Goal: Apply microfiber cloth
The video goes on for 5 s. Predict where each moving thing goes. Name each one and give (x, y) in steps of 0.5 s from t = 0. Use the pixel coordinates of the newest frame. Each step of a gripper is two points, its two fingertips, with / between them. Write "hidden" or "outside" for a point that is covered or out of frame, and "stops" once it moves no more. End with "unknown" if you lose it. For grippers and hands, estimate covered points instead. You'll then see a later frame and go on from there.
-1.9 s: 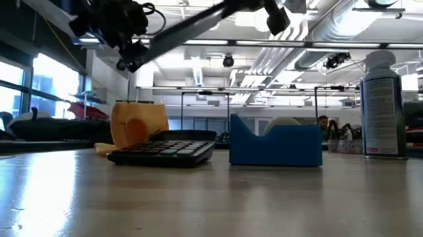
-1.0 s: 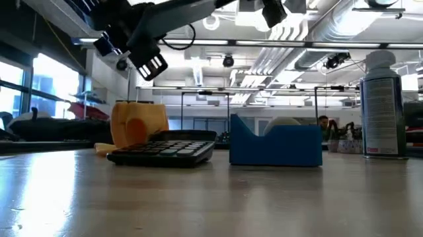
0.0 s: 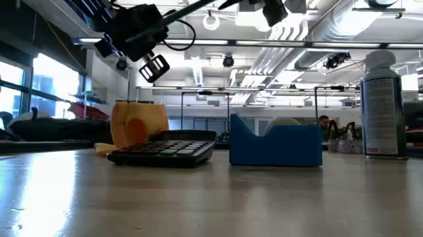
orange microfiber cloth: (135, 128) (135, 128) (135, 128) (134, 129) (130, 135) (136, 120) (160, 47) (163, 49) (162, 13) (153, 12) (150, 13)
dark smartphone: (173, 18) (164, 13) (161, 5) (161, 7) (171, 17) (166, 26) (164, 36) (169, 23) (171, 15) (169, 9) (167, 5)
left gripper: (153, 21)/(160, 33) (147, 17)/(151, 29) (145, 8)/(148, 17) (147, 14)/(149, 23) (158, 34)/(159, 43) (154, 41)/(155, 50) (148, 43)/(146, 53) (153, 32)/(152, 43) (156, 29)/(156, 40) (153, 21)/(152, 32) (148, 14)/(147, 24)
right gripper: (218, 9)/(270, 26) outside (199, 59)/(208, 63) (150, 100)/(164, 106) (140, 129)/(154, 135) (155, 111)/(162, 115) (177, 16)/(186, 22) (174, 27)/(187, 36) (174, 6)/(185, 14) (168, 8)/(182, 18) (166, 5)/(180, 14)

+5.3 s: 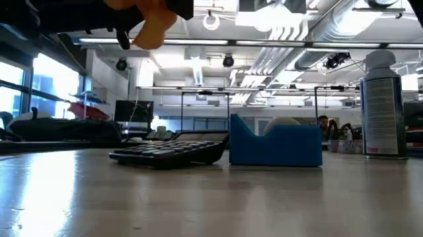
orange microfiber cloth: (149, 13) (161, 1) (140, 9) (135, 25) hidden hidden hidden (180, 1) (215, 72) (230, 117) (218, 126)
dark smartphone: (165, 3) (165, 3) hidden hidden hidden hidden hidden (135, 3) (150, 52) (144, 86) (108, 102)
left gripper: (145, 9)/(144, 20) (148, 13)/(148, 25) (126, 1)/(123, 11) (118, 1)/(115, 12) (120, 2)/(122, 17) (119, 2)/(122, 17) outside (123, 4)/(122, 14) (134, 56)/(131, 65) (125, 88)/(121, 96) (87, 94)/(81, 102)
right gripper: (165, 3)/(180, 12) outside outside outside outside outside outside outside outside (232, 109)/(239, 113) (220, 116)/(226, 119)

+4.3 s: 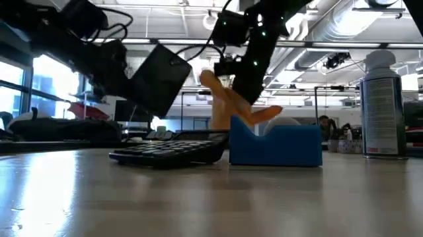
orange microfiber cloth: (235, 113) (223, 122) (211, 132) (200, 141) (200, 141) (200, 141) (200, 141) (228, 143) (234, 143) stops
dark smartphone: (158, 80) (122, 96) (87, 111) (52, 126) (50, 138) (49, 150) (48, 157) (26, 156) (14, 155) stops
left gripper: (141, 86)/(137, 94) (102, 92)/(97, 100) (64, 98)/(57, 105) (25, 104)/(17, 111) (60, 107)/(49, 113) (95, 110)/(80, 115) (119, 130)/(106, 134) (78, 147)/(71, 148) (117, 89)/(89, 94) (129, 67)/(95, 81) (124, 65)/(93, 89)
right gripper: (237, 107)/(245, 111) (224, 114)/(231, 117) (212, 121)/(218, 123) (200, 128)/(204, 129) (195, 128)/(199, 130) (191, 128)/(195, 130) (189, 128)/(193, 130) (217, 142)/(224, 143) (223, 96)/(234, 99) (265, 59)/(286, 79) (312, 40)/(341, 76)

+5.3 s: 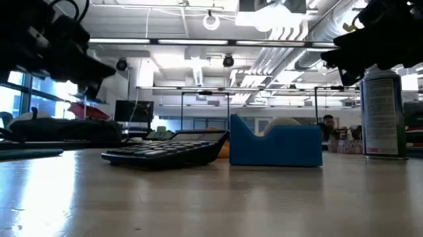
spray can with white cap: (383, 105) (383, 105) (383, 105) (383, 105) (384, 105) (392, 105) stops
left gripper: (118, 70)/(94, 96) (127, 65)/(102, 94) (126, 55)/(106, 86) (127, 63)/(105, 91) (127, 66)/(105, 92) (127, 71)/(104, 93) stops
right gripper: (321, 56)/(345, 86) (317, 68)/(338, 92) (317, 65)/(339, 90) (324, 48)/(345, 78) (329, 45)/(348, 76) (333, 52)/(352, 83) stops

